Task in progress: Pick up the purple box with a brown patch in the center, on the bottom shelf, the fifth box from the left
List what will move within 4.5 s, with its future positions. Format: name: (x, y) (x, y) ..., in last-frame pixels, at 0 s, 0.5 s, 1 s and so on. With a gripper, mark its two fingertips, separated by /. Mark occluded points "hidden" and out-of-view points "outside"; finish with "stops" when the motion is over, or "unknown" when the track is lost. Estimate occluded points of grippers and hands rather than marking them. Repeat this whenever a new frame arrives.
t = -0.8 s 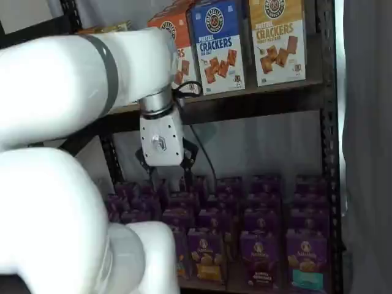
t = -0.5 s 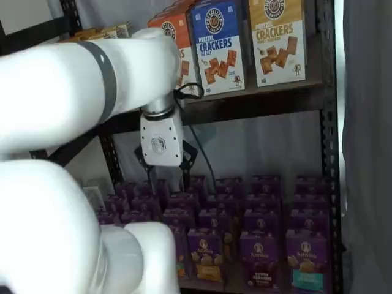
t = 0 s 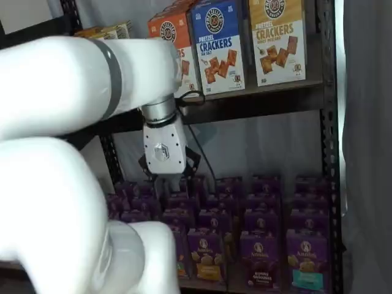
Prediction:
gripper: (160, 192)/(190, 192) (167, 199)/(196, 199) (173, 206)/(201, 207) (182, 214)/(209, 214) (190, 221)/(216, 221) (197, 226)/(223, 226) (208, 226)/(233, 226) (217, 228)/(242, 228) (227, 229)/(252, 228) (235, 229)/(259, 228)

